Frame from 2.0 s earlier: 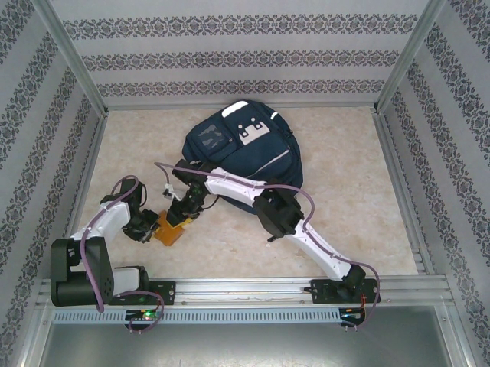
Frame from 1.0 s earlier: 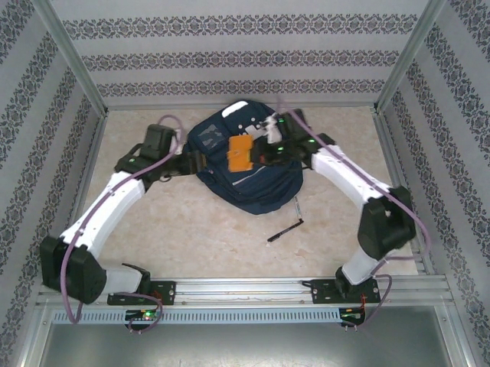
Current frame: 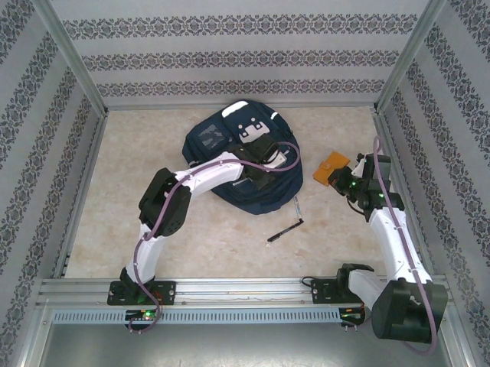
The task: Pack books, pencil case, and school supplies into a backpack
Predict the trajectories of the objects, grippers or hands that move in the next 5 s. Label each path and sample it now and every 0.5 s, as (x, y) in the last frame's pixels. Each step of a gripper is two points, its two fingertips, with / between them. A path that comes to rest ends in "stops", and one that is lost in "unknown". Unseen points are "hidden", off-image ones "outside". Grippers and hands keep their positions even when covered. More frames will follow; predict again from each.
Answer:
orange wallet: (332, 168) (311, 173) (295, 177) hidden hidden hidden hidden hidden hidden hidden hidden
navy blue backpack: (245, 157) (251, 157) (256, 158) (258, 159) stops
left gripper: (263, 187)/(267, 184) (267, 164)/(270, 161) (269, 144)/(273, 142) (269, 144)/(272, 142) (268, 144)/(271, 142) (268, 146)/(271, 143) (264, 150)/(268, 147) (246, 155)/(250, 150) (228, 160)/(232, 153) (219, 166)/(226, 159) (216, 170)/(224, 166)
right gripper: (329, 177)/(332, 181) (313, 181)/(315, 185) (296, 181)/(298, 186) (281, 167)/(283, 172) (267, 157)/(270, 163) (280, 157)/(286, 169) (298, 156)/(304, 173) (287, 161)/(292, 176) (276, 166)/(279, 180) (264, 171)/(267, 185) (240, 179)/(244, 191)

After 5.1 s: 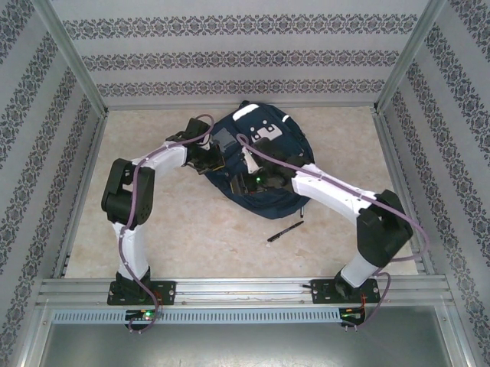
navy blue backpack: (260, 161) (260, 164) (263, 165) (262, 166) (261, 167) (261, 167) (261, 168) (261, 168) (261, 168) (261, 169) (260, 172)
left gripper: (215, 171)/(223, 167) (217, 174)/(224, 169) (219, 178)/(224, 175) (218, 180)/(223, 177) (219, 180)/(224, 176) (220, 180)/(226, 174) (220, 180)/(226, 174) (220, 180)/(226, 174) (220, 181)/(226, 175) (220, 182)/(226, 177) (217, 184)/(224, 178)
right gripper: (231, 181)/(235, 193) (227, 177)/(237, 188) (225, 180)/(232, 192) (223, 180)/(228, 191) (235, 172)/(238, 182) (247, 163)/(249, 174) (239, 176)/(243, 186) (232, 186)/(239, 195) (235, 186)/(243, 194) (238, 188)/(247, 195) (242, 193)/(250, 200)

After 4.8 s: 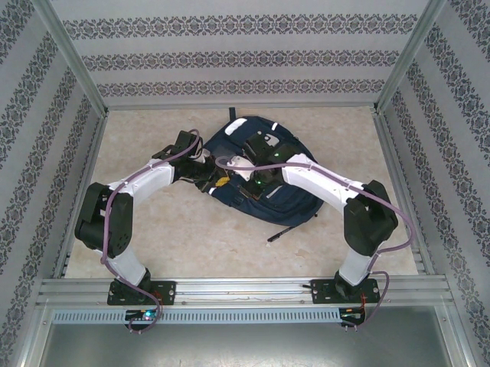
navy blue backpack: (261, 171) (257, 173) (257, 173) (257, 173) (257, 173) (257, 174) (247, 170) (245, 169) (245, 169) (249, 168) (251, 166)
white marker with black cap: (310, 200) (303, 205) (303, 205) (303, 205) (303, 205) (303, 205) (298, 207) (296, 208) (296, 208) (299, 205) hidden
left gripper: (220, 184)/(227, 179) (213, 183)/(220, 177) (213, 183)/(220, 177) (213, 184)/(220, 178) (213, 185)/(220, 179) (213, 186)/(220, 180) (201, 176)/(208, 170) (201, 189)/(213, 177) (209, 196)/(218, 187) (217, 187)/(224, 181) (221, 184)/(228, 178)
right gripper: (241, 190)/(250, 197) (243, 196)/(250, 203) (229, 193)/(236, 201) (226, 193)/(233, 201) (231, 195)/(238, 202) (236, 198)/(243, 204) (252, 213)/(258, 219) (240, 213)/(246, 219) (229, 209)/(235, 217) (230, 207)/(233, 213) (234, 205)/(237, 211)

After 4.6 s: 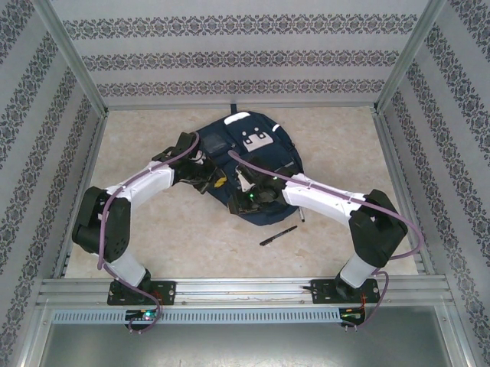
navy blue backpack: (250, 167) (252, 165) (254, 163) (256, 161) (256, 161) (256, 160) (256, 159) (256, 158) stops
left gripper: (218, 185)/(225, 179) (222, 184)/(229, 177) (226, 182)/(232, 176) (230, 181)/(236, 174) (230, 181)/(236, 174) (231, 181)/(237, 174) (230, 181)/(236, 174) (227, 182)/(234, 175) stops
right gripper: (230, 206)/(234, 213) (235, 204)/(238, 210) (240, 202)/(242, 207) (245, 200)/(247, 205) (245, 198)/(246, 204) (247, 197)/(249, 202) (251, 193)/(252, 199) (252, 191)/(253, 198) (247, 193)/(249, 201) (243, 195)/(245, 204) (242, 196)/(244, 204)

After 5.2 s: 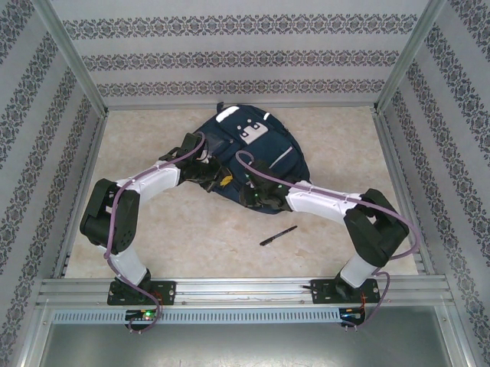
navy blue backpack: (253, 158) (251, 157) (248, 155) (246, 155) (244, 155) (244, 155) (243, 154) (241, 152) (243, 151) (249, 149) (253, 149)
white marker with black cap: hidden hidden (308, 174) (308, 174) (308, 174) (308, 174) hidden (308, 174) hidden hidden (315, 164)
left gripper: (224, 183)/(231, 177) (224, 184)/(231, 177) (223, 184)/(230, 177) (223, 192)/(232, 182) (224, 201)/(236, 189) (242, 189)/(255, 181) (267, 182)/(275, 175) (269, 185)/(274, 180) (271, 171)/(276, 168) (276, 158)/(280, 155) (277, 152)/(284, 148)
right gripper: (241, 197)/(243, 204) (239, 199)/(243, 206) (237, 200)/(243, 207) (241, 199)/(246, 207) (247, 198)/(251, 206) (270, 189)/(274, 197) (306, 175)/(309, 183) (304, 177)/(306, 185) (285, 183)/(284, 192) (268, 190)/(268, 198) (258, 187)/(260, 195)

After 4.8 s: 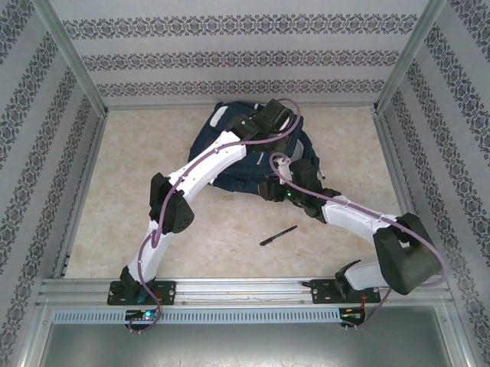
navy blue backpack: (253, 148) (252, 150) (251, 152) (250, 155) (249, 158) (246, 160) (241, 160) (240, 160) (238, 160) (235, 159) (232, 158)
left gripper: (278, 151)/(283, 148) (276, 153)/(285, 148) (275, 154)/(288, 147) (263, 170)/(273, 161) (252, 186)/(257, 176) (243, 195)/(246, 185) (237, 194)/(241, 186) (226, 189)/(229, 169) (233, 194)/(239, 179) (241, 196)/(247, 190) (229, 187)/(232, 183)
right gripper: (259, 187)/(261, 196) (256, 187)/(258, 195) (254, 186)/(255, 194) (255, 188)/(256, 196) (256, 189)/(257, 197) (262, 190)/(263, 198) (275, 190)/(276, 197) (263, 190)/(264, 196) (253, 188)/(254, 196) (256, 190)/(258, 197) (270, 183)/(271, 189)

